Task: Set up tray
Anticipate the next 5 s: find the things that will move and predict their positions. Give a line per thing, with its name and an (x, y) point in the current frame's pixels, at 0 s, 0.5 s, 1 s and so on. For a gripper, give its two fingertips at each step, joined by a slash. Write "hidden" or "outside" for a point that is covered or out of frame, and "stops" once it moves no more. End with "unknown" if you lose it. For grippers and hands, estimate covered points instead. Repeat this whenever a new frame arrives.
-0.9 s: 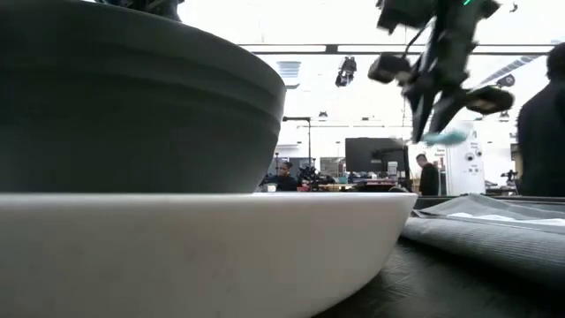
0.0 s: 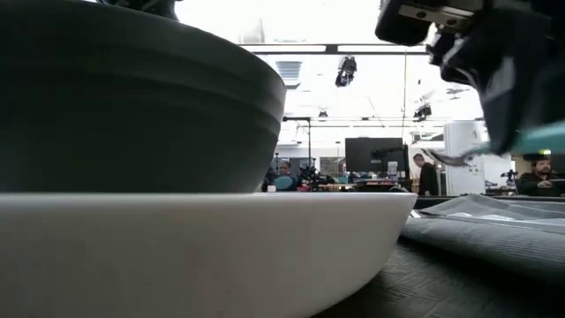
teal-handled metal utensil: (508, 146) (513, 186) (516, 211) stops
robot's left gripper: (196, 66)/(199, 54) (194, 63)/(196, 50) (193, 62)/(195, 49) (197, 19)/(194, 0) outside outside outside (116, 5)/outside (114, 36)/(107, 17) (112, 63)/(106, 47) (118, 76)/(114, 62)
robot's right gripper: (512, 152)/(524, 154) (555, 191)/outside (549, 200)/outside (486, 51)/(504, 64) outside outside (407, 4)/(403, 22) (421, 67)/(418, 80) (416, 92)/(415, 102) stops

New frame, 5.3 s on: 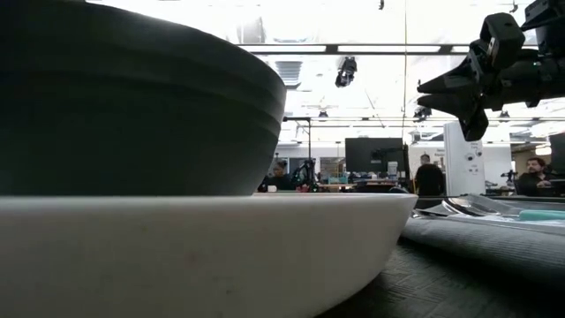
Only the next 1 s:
robot's left gripper: (122, 88)/(119, 75) (127, 114)/(124, 106) (125, 144)/(122, 141)

